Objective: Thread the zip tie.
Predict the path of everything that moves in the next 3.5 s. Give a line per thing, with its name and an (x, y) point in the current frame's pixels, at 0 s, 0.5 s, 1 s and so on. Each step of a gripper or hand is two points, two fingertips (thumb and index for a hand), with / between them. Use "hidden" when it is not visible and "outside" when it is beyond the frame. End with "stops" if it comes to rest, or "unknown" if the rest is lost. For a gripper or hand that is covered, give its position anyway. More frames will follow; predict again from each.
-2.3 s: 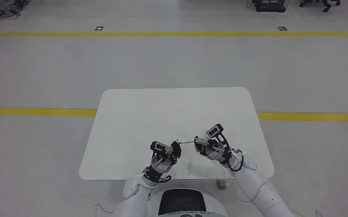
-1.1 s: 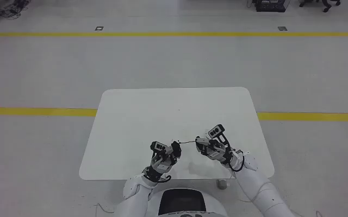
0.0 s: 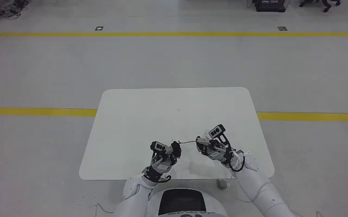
black zip tie: (186, 143) (186, 143) (186, 143) (187, 143) (187, 142) (185, 143) (182, 141) (179, 140)
hand on the right: (196, 140)/(198, 138) (197, 140)/(199, 138) (198, 140)/(199, 138) (199, 140)/(201, 138) (202, 140)/(203, 138) (206, 141)/(206, 139) (208, 139)/(208, 138) (211, 138)/(211, 136)
robot's left gripper: (179, 144)/(179, 144) (179, 144)/(179, 144) (179, 144)/(179, 144) (179, 144)/(179, 144) (179, 144)/(179, 144) (179, 144)/(179, 144) (179, 144)/(179, 143) (171, 142)/(171, 142)
robot's right gripper: (196, 140)/(196, 140) (196, 140)/(196, 140) (197, 140)/(197, 140) (198, 140)/(198, 140) (200, 139)/(200, 140) (215, 132)/(200, 143) (230, 127)/(204, 143) (237, 126)/(209, 139)

